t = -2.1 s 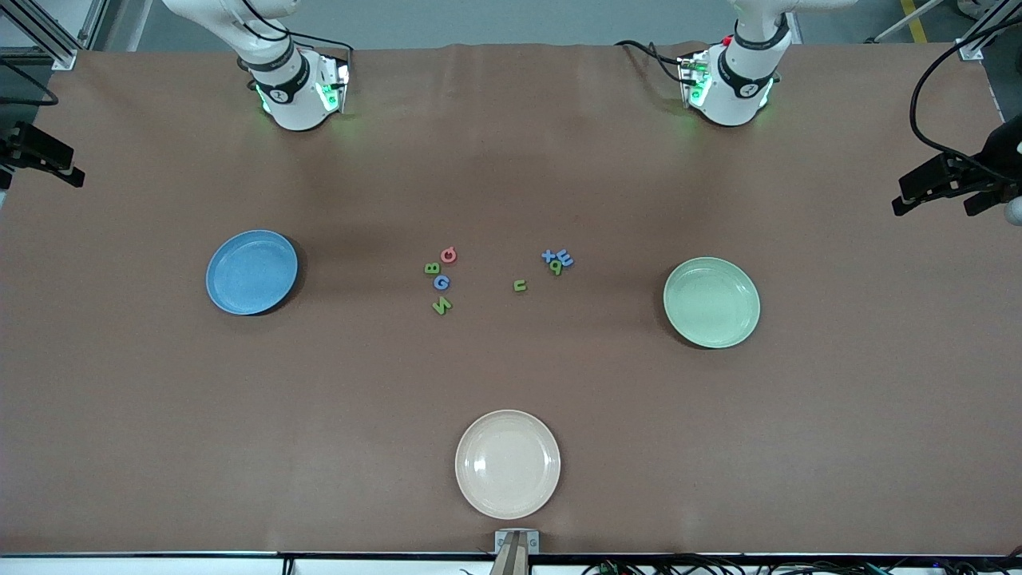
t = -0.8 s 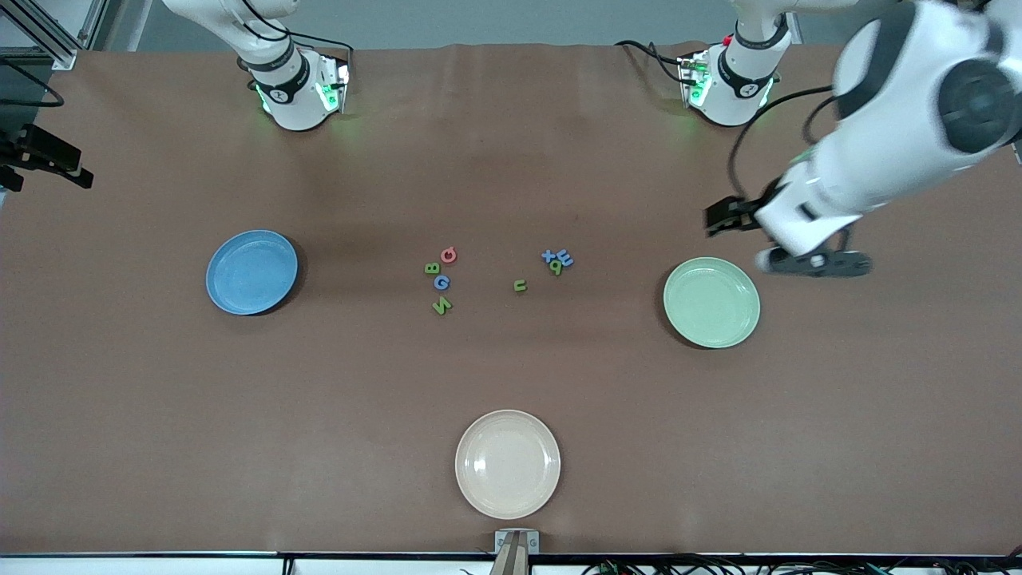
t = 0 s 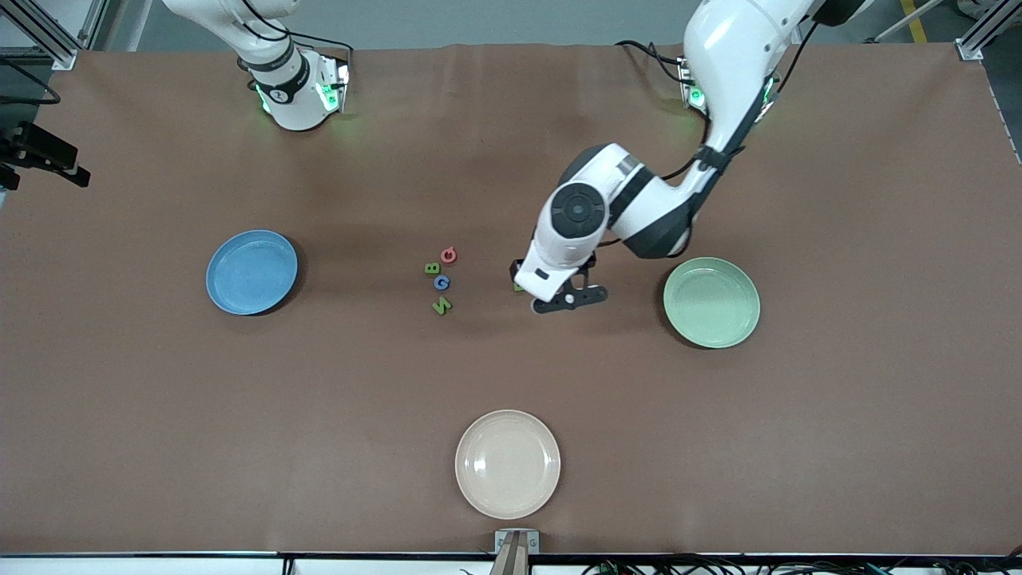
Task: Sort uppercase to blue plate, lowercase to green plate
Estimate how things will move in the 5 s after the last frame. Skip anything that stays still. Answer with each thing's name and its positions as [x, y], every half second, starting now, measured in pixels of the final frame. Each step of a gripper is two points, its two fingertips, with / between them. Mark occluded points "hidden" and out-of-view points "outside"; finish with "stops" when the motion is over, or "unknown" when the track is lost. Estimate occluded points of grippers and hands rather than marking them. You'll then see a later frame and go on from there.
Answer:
robot's left gripper: [527, 279]/[570, 270] [501, 281]/[541, 269] [505, 285]/[534, 276] [508, 289]/[531, 282] [512, 289]/[528, 284] [514, 290]/[525, 287] [541, 290]/[553, 286] [640, 277]/[653, 273] [693, 281]/[705, 278] [688, 285]/[700, 282] [682, 285]/[695, 282]
robot's right gripper: [22, 185]/[87, 182] [24, 190]/[89, 187] [36, 219]/[99, 217] [55, 250]/[116, 249] [61, 258]/[122, 260] [103, 253]/[159, 265] [193, 275]/[238, 298] [288, 298]/[324, 328] [365, 301]/[395, 332] [390, 307]/[416, 337] [416, 299]/[441, 327]

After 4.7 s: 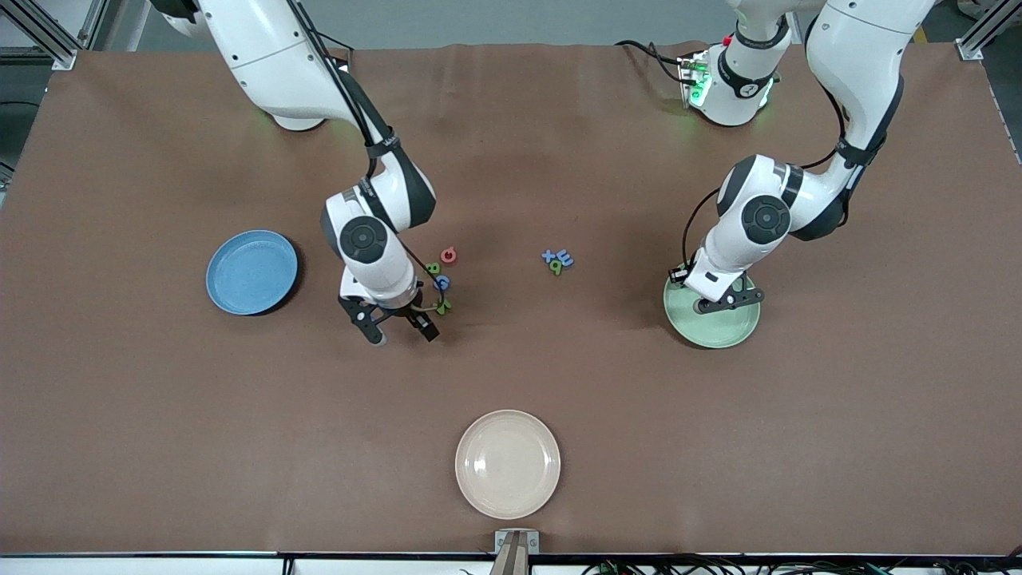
robot's left gripper: [683, 285]/[695, 282] [678, 286]/[700, 282] [651, 288]/[688, 285] [590, 269]/[632, 272] [560, 252]/[597, 272] [558, 249]/[585, 276] [554, 249]/[577, 276] [556, 251]/[575, 274] [558, 254]/[572, 271] [560, 257]/[570, 269] [568, 252]/[579, 264]
robot's right gripper: [405, 305]/[430, 334] [423, 296]/[448, 323] [430, 291]/[456, 317] [433, 292]/[457, 316] [435, 297]/[454, 315] [436, 302]/[449, 315] [427, 308]/[438, 318] [355, 309]/[368, 318] [277, 278]/[291, 285] [251, 265]/[265, 270] [248, 262]/[261, 266]

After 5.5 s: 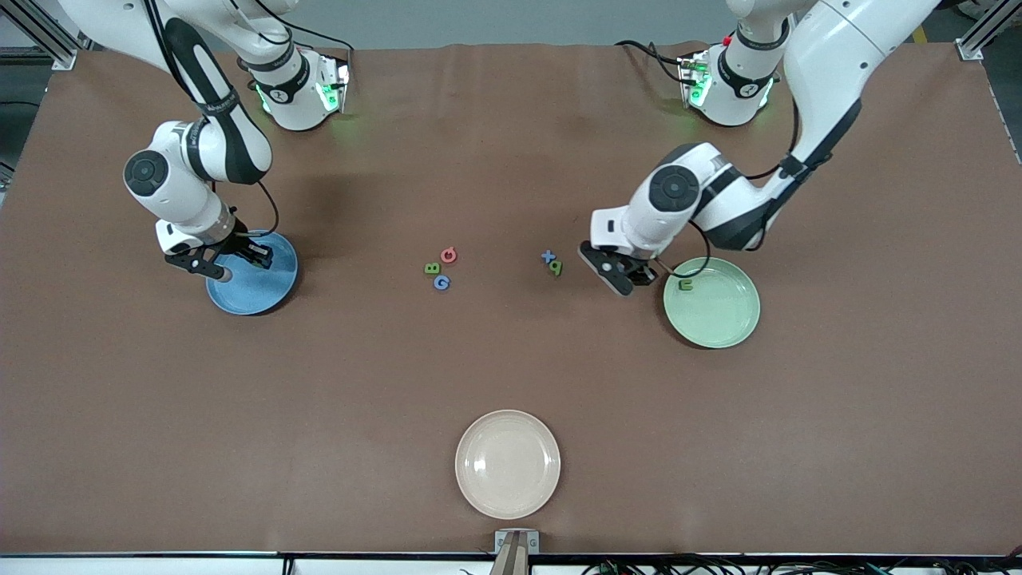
robot's left gripper: [612, 266]/[625, 279] [656, 284]/[673, 292] [689, 293]/[707, 294] [705, 282]/[723, 281] [702, 278]/[720, 277] [704, 280]/[722, 280] [687, 283]/[729, 283] [645, 286]/[689, 291] [579, 278]/[622, 277] [551, 288]/[589, 273] [545, 282]/[581, 268]
robot's right gripper: [254, 261]/[267, 265] [260, 262]/[273, 266] [251, 262]/[283, 270] [258, 266]/[295, 276] [321, 266]/[359, 278] [372, 268]/[412, 278] [413, 270]/[451, 281] [421, 276]/[451, 285] [424, 280]/[453, 288] stops

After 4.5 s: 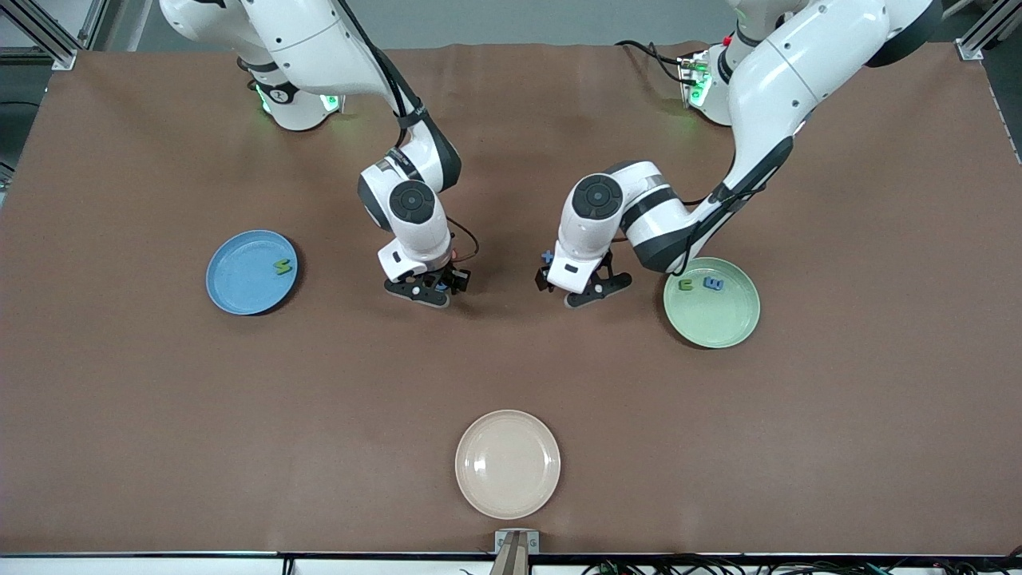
robot's left gripper: [551, 288]/[588, 274] [544, 281]/[581, 267] [539, 272]/[568, 260] [541, 269]/[561, 260] [542, 271]/[561, 263] [543, 273]/[559, 267] [549, 278]/[560, 273] [578, 295]/[590, 289] [650, 297]/[664, 294] [705, 310]/[718, 307] [721, 314]/[734, 312]
robot's right gripper: [430, 284]/[455, 290] [431, 283]/[455, 289] [431, 283]/[455, 289] [431, 283]/[455, 289] [429, 280]/[454, 287] [431, 280]/[454, 286] [436, 282]/[449, 286] [382, 282]/[397, 286] [291, 272]/[308, 273] [239, 270]/[255, 269] [236, 261]/[251, 259]

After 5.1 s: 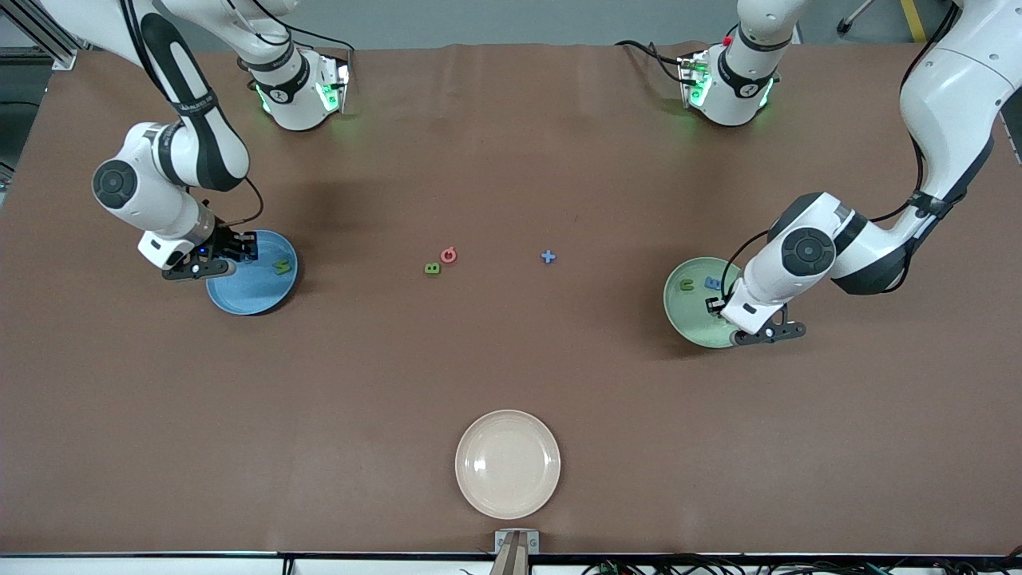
robot's left gripper: [722, 314]/[735, 312] [715, 315]/[738, 311] [662, 307]/[703, 300] [569, 280]/[608, 267] [534, 271]/[566, 248] [533, 268]/[564, 245] [532, 269]/[556, 250] [538, 264]/[549, 257] [541, 268]/[551, 260] [578, 280]/[590, 273] [661, 290]/[674, 285]
robot's right gripper: [240, 258]/[254, 256] [241, 257]/[256, 255] [230, 256]/[268, 250] [291, 245]/[332, 247] [356, 240]/[395, 248] [393, 261]/[432, 268] [402, 271]/[436, 277] [410, 275]/[435, 279] [416, 272]/[441, 276] stops

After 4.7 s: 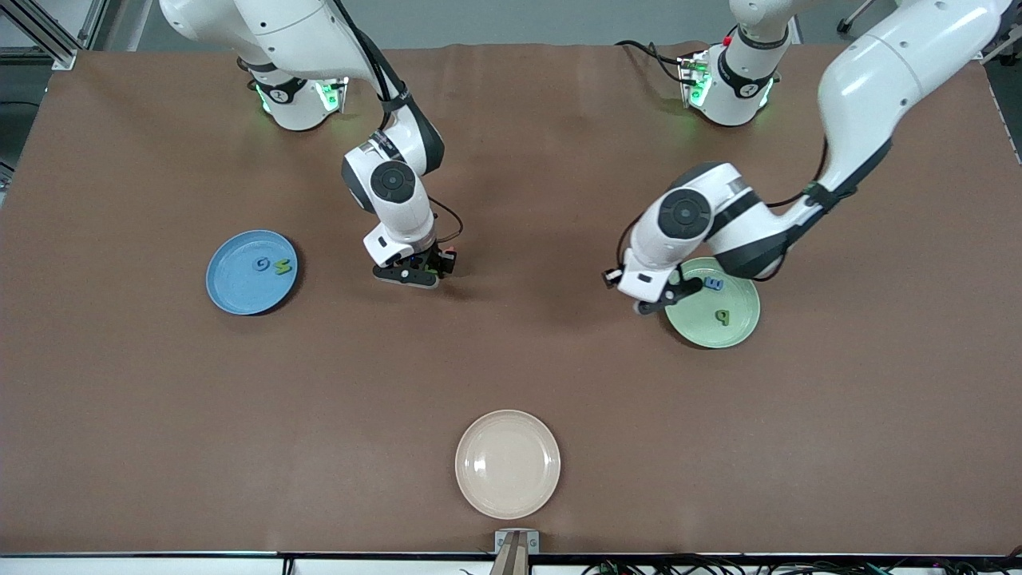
robot's left gripper: [624, 281]/[637, 276] [682, 298]/[696, 294] [696, 308]/[710, 304] [694, 311]/[715, 305] [691, 316]/[720, 308] [688, 319]/[729, 307] [686, 314]/[729, 307] [724, 300]/[770, 301] [809, 286]/[860, 283] [877, 259]/[932, 250] [897, 239]/[955, 232]
robot's right gripper: [417, 271]/[442, 274] [419, 270]/[442, 274] [426, 271]/[440, 274] [390, 272]/[405, 275] [300, 274]/[316, 274] [228, 264]/[244, 262] [207, 260]/[223, 257] [215, 261]/[230, 257] [210, 263]/[251, 255] [279, 253]/[320, 251] [360, 237]/[401, 239]

